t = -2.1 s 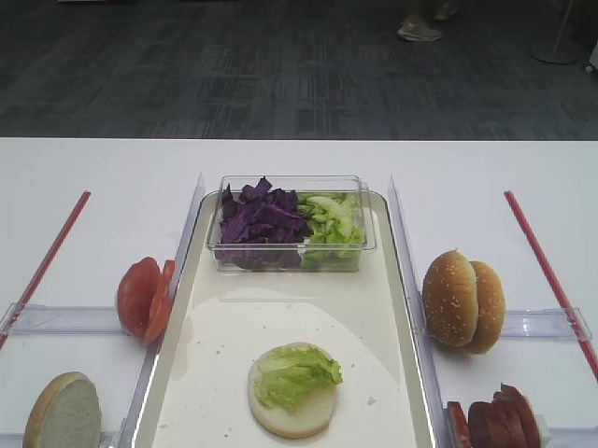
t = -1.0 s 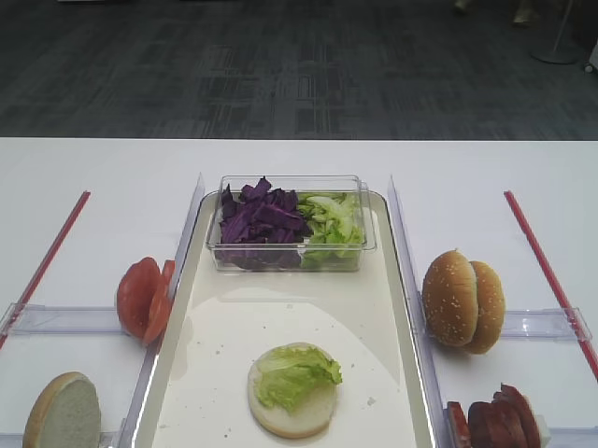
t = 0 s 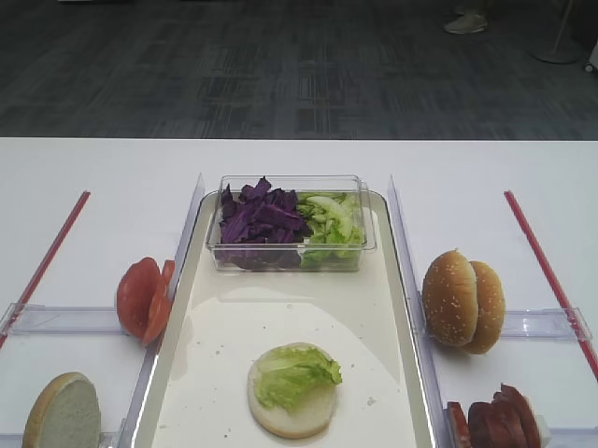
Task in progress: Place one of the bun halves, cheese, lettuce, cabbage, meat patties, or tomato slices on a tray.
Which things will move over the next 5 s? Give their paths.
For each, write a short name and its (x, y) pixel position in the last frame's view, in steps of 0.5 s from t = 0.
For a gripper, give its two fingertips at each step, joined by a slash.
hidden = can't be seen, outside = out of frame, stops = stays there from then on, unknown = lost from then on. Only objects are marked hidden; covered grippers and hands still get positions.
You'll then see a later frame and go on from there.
robot's left gripper: outside outside outside outside outside outside/(17, 247) (44, 254)/(68, 253) (85, 246)/(109, 247) (127, 257)/(151, 259) (158, 268)/(181, 271) (154, 269)/(178, 272)

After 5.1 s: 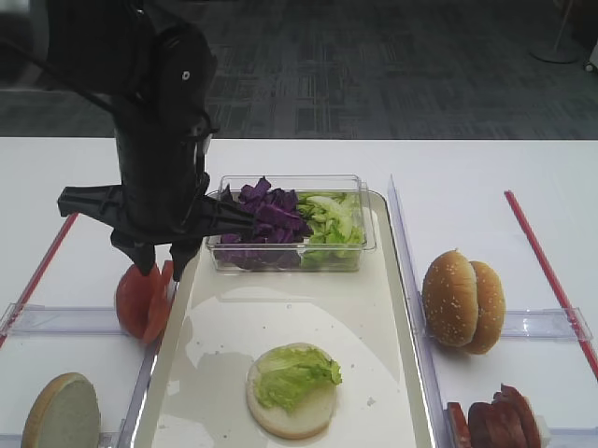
overlapping red tomato slices: (160, 303) (160, 303) (159, 303) (158, 303) (157, 303) (153, 303) (150, 303) (154, 289) (171, 279) (194, 278) (217, 277)
robot's left gripper: (155, 272)/(178, 275) (155, 288)/(177, 291) (151, 294)/(174, 297) (150, 294)/(172, 297) (149, 296)/(171, 299) (157, 297)/(162, 298) (157, 297)/(161, 298) (159, 285)/(163, 286) (165, 256)/(169, 257) (171, 235)/(175, 236) (214, 257)/(217, 257)

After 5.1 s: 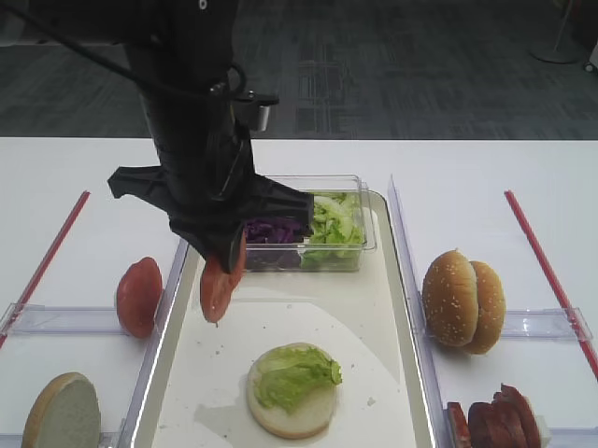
overlapping red tomato slices: (222, 277) (264, 297) (301, 324) (326, 347) (315, 348) (316, 351) (305, 358) (301, 362) (299, 364) (297, 367) (295, 374)
robot's left gripper: (227, 266)/(230, 267) (272, 292)/(276, 292) (351, 305)/(355, 305) (335, 343)/(339, 344) (319, 335)/(322, 335) (326, 346)/(328, 346) (313, 351)/(316, 351) (309, 361)/(311, 361) (305, 359)/(307, 359) (303, 369)/(305, 368) (302, 369)/(304, 368)

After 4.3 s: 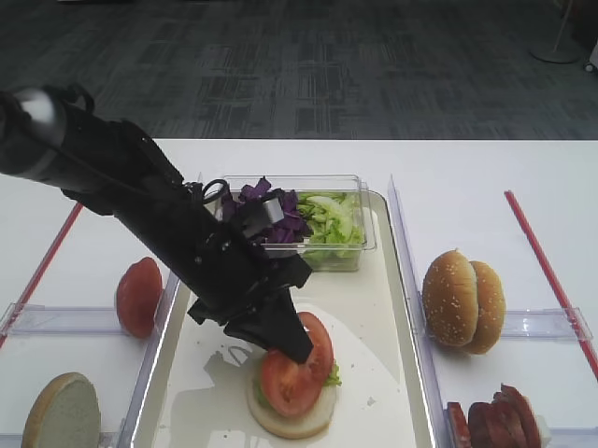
overlapping red tomato slices: (297, 365) (296, 371) (295, 374) (293, 375) stops
robot's left gripper: (304, 358)/(307, 357) (303, 369)/(306, 368) (301, 368)/(305, 367) (296, 369)/(309, 366) (289, 366)/(302, 363) (273, 369)/(286, 368) (258, 347)/(273, 347) (251, 307)/(266, 308) (200, 254)/(215, 256) (120, 222)/(137, 223) (57, 216)/(76, 217)

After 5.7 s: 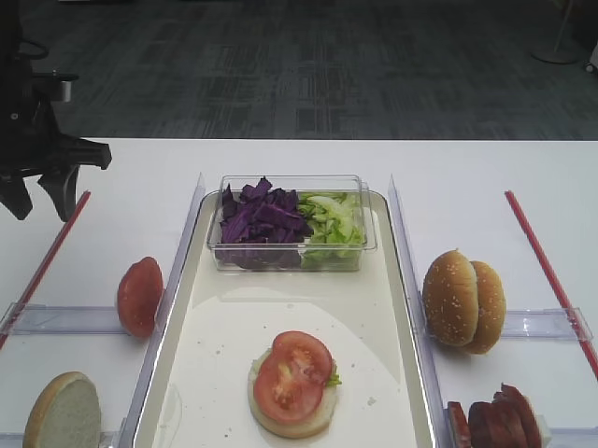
robot's left gripper: (36, 215)/(68, 216) (9, 226)/(47, 227) outside outside outside stops

